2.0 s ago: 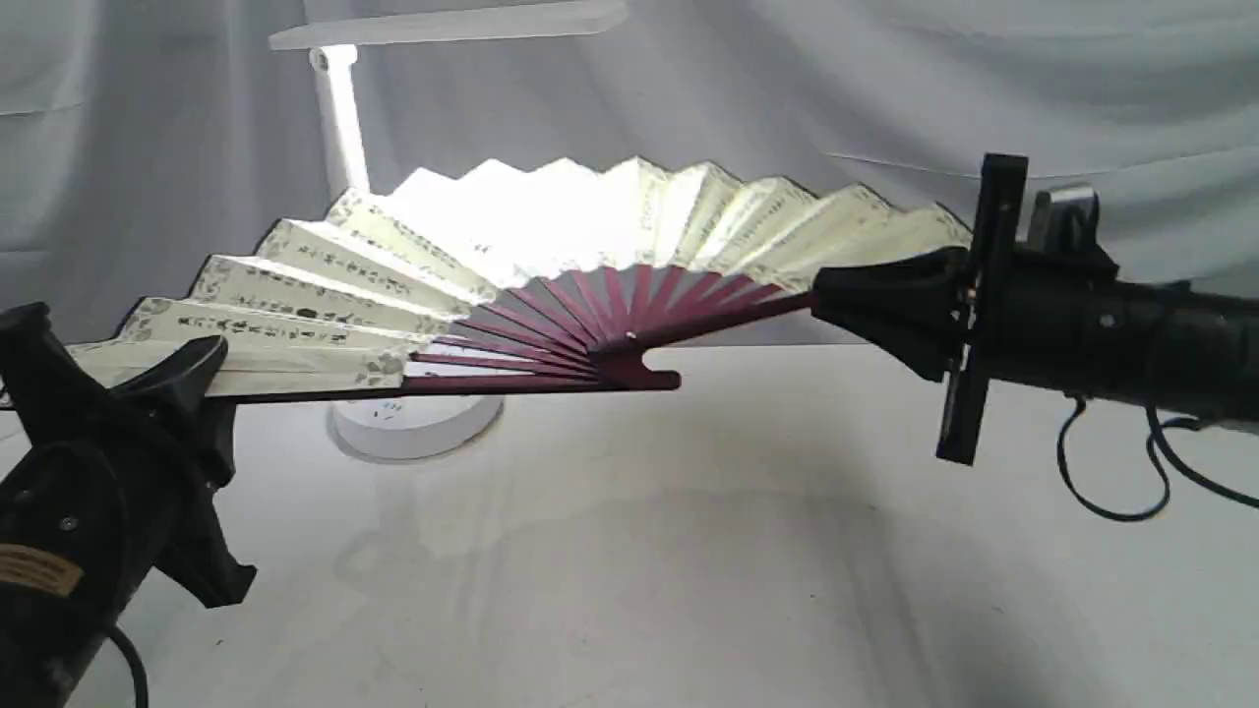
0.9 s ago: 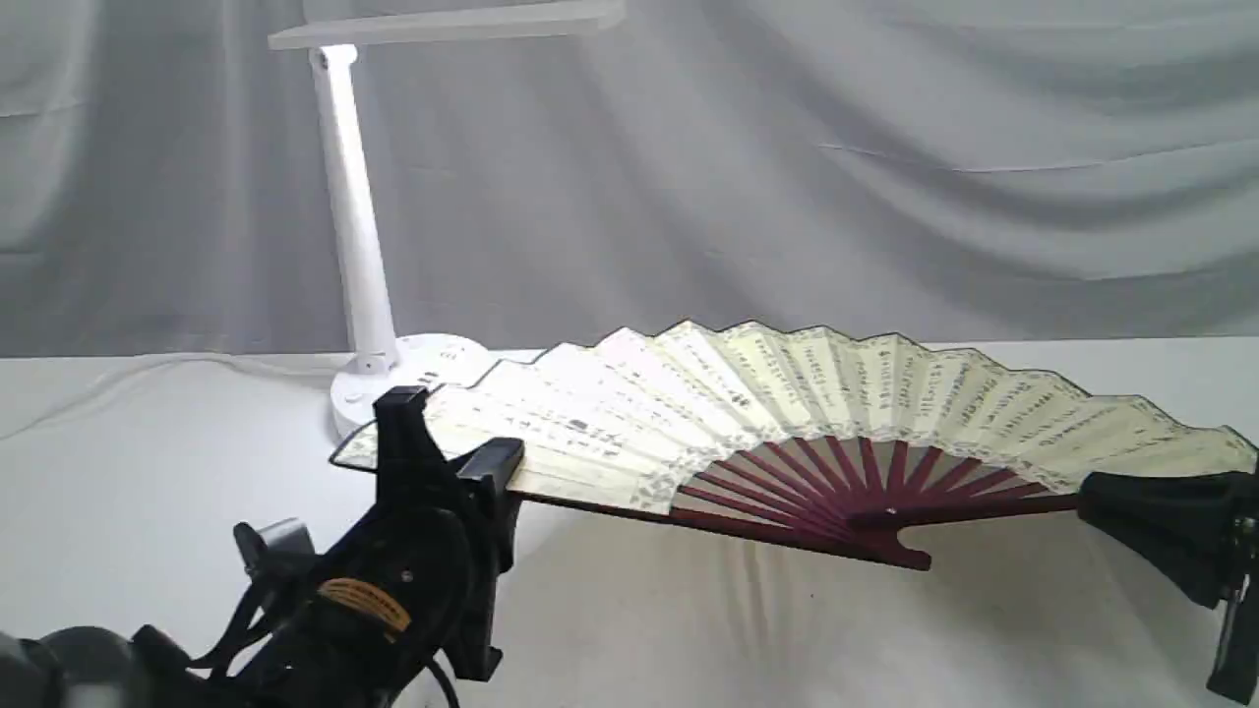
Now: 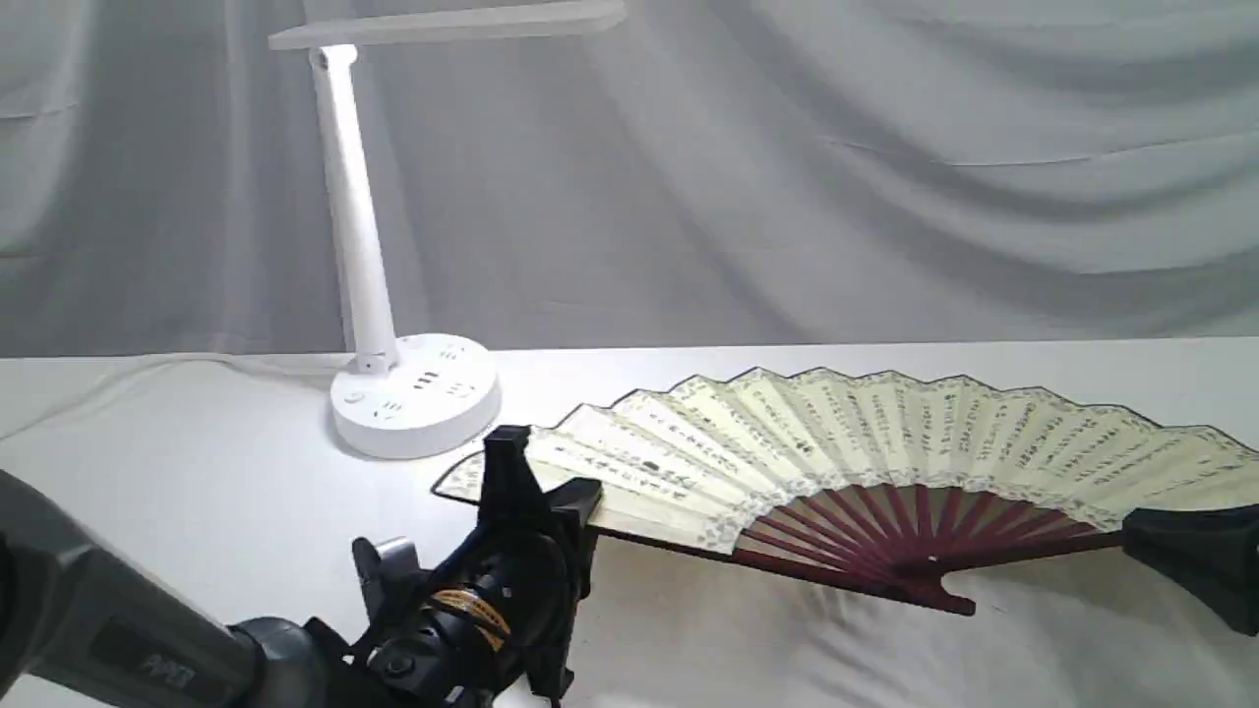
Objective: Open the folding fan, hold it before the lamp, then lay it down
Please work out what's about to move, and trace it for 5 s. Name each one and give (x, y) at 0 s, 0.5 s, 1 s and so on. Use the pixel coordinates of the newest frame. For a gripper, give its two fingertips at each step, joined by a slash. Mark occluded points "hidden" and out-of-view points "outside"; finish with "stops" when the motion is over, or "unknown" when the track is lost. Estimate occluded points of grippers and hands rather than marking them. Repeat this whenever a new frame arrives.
cream folding fan with dark red ribs: (879, 484) (879, 507) (895, 531) (912, 525) (910, 540) stops
robot's left gripper: (594, 495)/(592, 487) (588, 517)/(580, 481) (598, 540)/(581, 452) (539, 562)/(562, 470) (451, 542)/(510, 461) (431, 469)/(506, 404) (377, 478)/(458, 440) (373, 461)/(374, 461) (279, 427)/(279, 427) (132, 528)/(132, 528) outside
robot's right gripper: (1135, 529)/(1135, 540) (1124, 558)/(1126, 573) (1103, 551)/(1117, 618) (1125, 523)/(1145, 591) (1123, 561)/(1146, 632) (1185, 513)/(1208, 588) (1170, 556)/(1206, 617) (1189, 421)/(1228, 459) (1081, 464)/(1131, 475) (1125, 527)/(1175, 526) (1119, 529)/(1164, 529)

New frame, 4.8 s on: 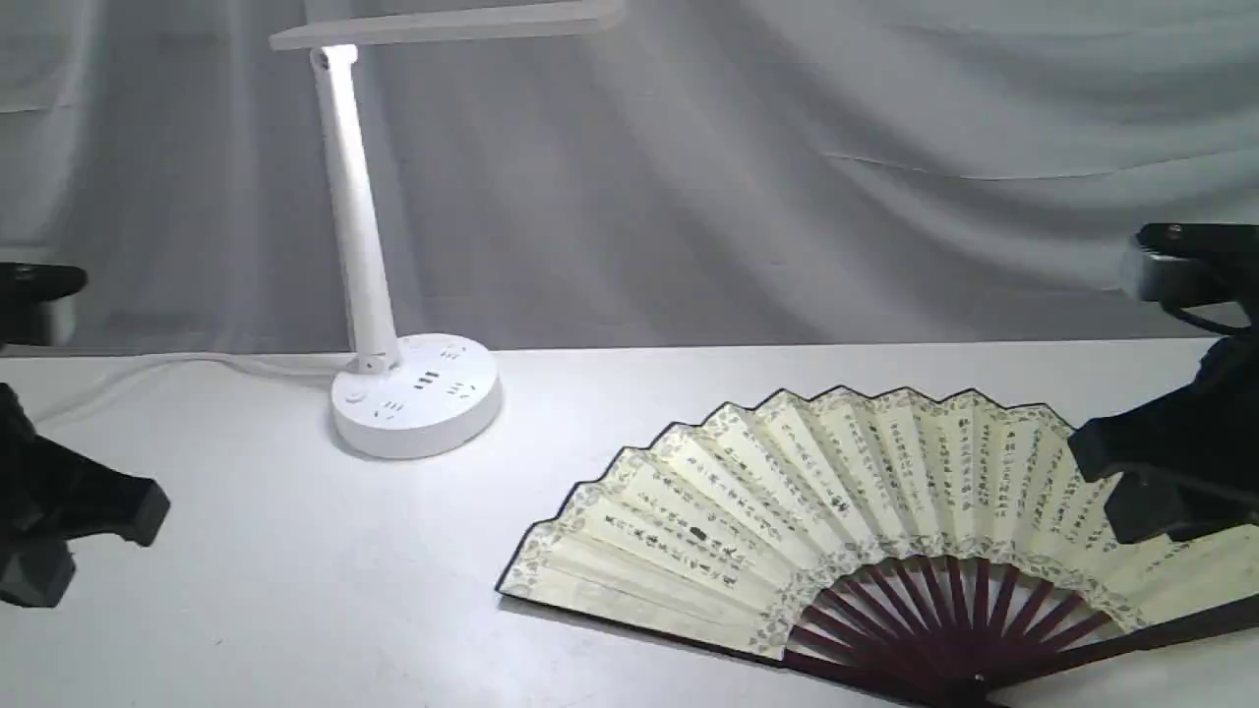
robot's left gripper: (53, 586)/(53, 586) outside outside outside outside outside outside outside outside outside outside
robot's right gripper: (1115, 528)/(1165, 527) (1199, 544)/(1199, 544) (1216, 561)/(1216, 561) (1244, 564)/(1244, 564) outside outside outside outside outside outside outside

